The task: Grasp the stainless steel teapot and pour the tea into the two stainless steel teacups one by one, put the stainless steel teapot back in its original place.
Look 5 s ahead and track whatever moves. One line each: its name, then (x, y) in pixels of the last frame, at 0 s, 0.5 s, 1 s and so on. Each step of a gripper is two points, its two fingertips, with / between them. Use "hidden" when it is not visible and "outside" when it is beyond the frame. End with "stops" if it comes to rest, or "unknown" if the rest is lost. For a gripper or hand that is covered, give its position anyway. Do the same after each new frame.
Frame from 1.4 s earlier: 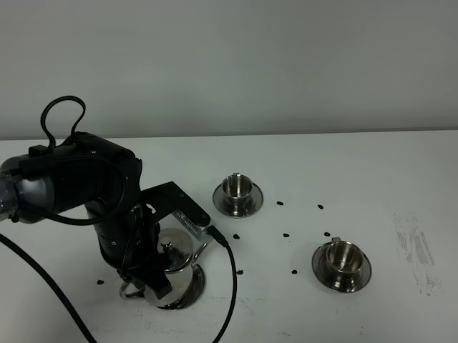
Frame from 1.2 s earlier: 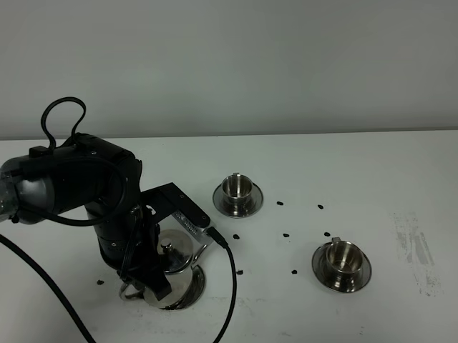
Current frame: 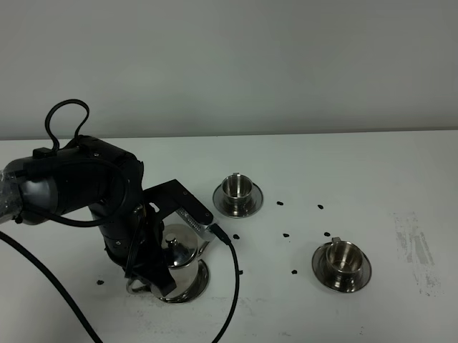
stainless steel teapot: (172, 263) (174, 259) (176, 256) (177, 250) (169, 234) (164, 221) (165, 224) (167, 227) (173, 223) (172, 217) (165, 207)
black robot gripper: (148, 285)/(141, 279) (149, 283)/(142, 277) (151, 280)/(144, 274) (150, 275)/(143, 269) (140, 257)/(133, 252) (132, 243)/(126, 237) (133, 240)/(128, 233) (134, 237)/(131, 230) (140, 228)/(138, 221) (139, 220)/(138, 213) (134, 205)/(135, 198)

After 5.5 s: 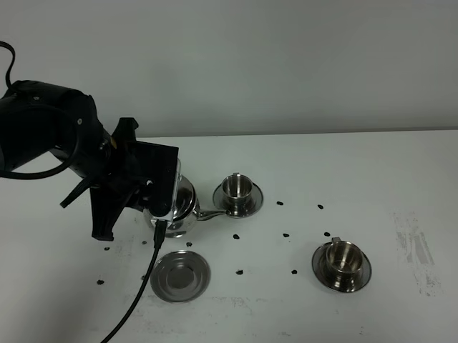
stainless steel teapot: (171, 206) (164, 190) (158, 173) (151, 157) (159, 154) (167, 151) (170, 150) (174, 149) (177, 148) (181, 147) (185, 145)
black robot gripper: (140, 206)/(140, 199) (133, 190)/(133, 183) (126, 175)/(126, 168) (119, 159)/(118, 153) (127, 156)/(127, 149) (135, 152)/(135, 146) (139, 149)/(140, 143) (143, 146)/(144, 139) (147, 143)/(149, 136) (152, 140)/(154, 134) (156, 137)/(159, 131)

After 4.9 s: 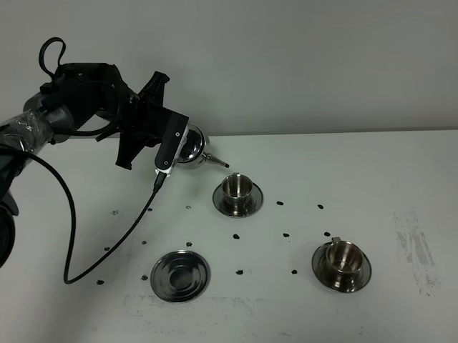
stainless steel teapot: (184, 146) (190, 142) (194, 139) (193, 138) (192, 136) (192, 135) (193, 133) stops
black robot gripper: (155, 138)/(157, 131) (162, 133)/(165, 127) (167, 129)/(170, 123) (167, 127)/(170, 122) (167, 125)/(169, 120) (166, 124)/(169, 118) (167, 123)/(170, 117) stops

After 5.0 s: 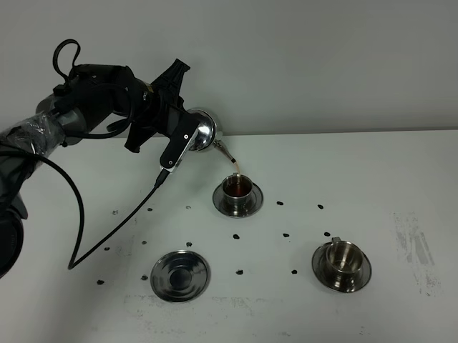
stainless steel teapot: (195, 130) (195, 130) (195, 130) (198, 130) (198, 131) (198, 136) (195, 135) (189, 156) (183, 177) (186, 173) (189, 150)
black robot gripper: (169, 120)/(172, 114) (169, 120)/(172, 114) (169, 120)/(172, 114) (172, 119)/(175, 114) (172, 121)/(175, 115) (170, 130)/(173, 124) (168, 139)/(166, 133) (168, 166)/(164, 161) (168, 194)/(162, 190) (172, 192)/(165, 188) (173, 170)/(166, 166)

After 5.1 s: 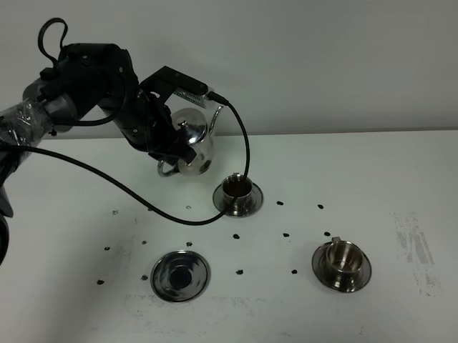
stainless steel teapot: (190, 143) (201, 122) (239, 117) (259, 121) (274, 141) (284, 142) (289, 138) (293, 142) (297, 146) (299, 151) (293, 167)
black robot gripper: (173, 164)/(166, 159) (174, 137)/(169, 131) (208, 125)/(206, 118) (227, 126)/(226, 119) (241, 145)/(241, 138) (250, 141)/(251, 134) (256, 134)/(257, 127) (259, 138)/(260, 130) (263, 142)/(264, 135) (264, 148)/(264, 140) (256, 163)/(257, 156)

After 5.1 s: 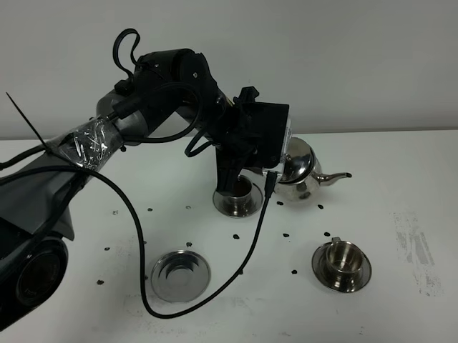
stainless steel teapot: (292, 169) (288, 195) (288, 201) (290, 204) (292, 202) (293, 199) (294, 196) (295, 197) (298, 197) stops
black robot gripper: (255, 166)/(256, 159) (254, 188)/(256, 181) (255, 191)/(256, 183) (256, 191)/(258, 184) (258, 188)/(260, 181) (260, 181)/(264, 175) (262, 176)/(266, 170) (264, 175)/(268, 170) (267, 176)/(271, 171) stops

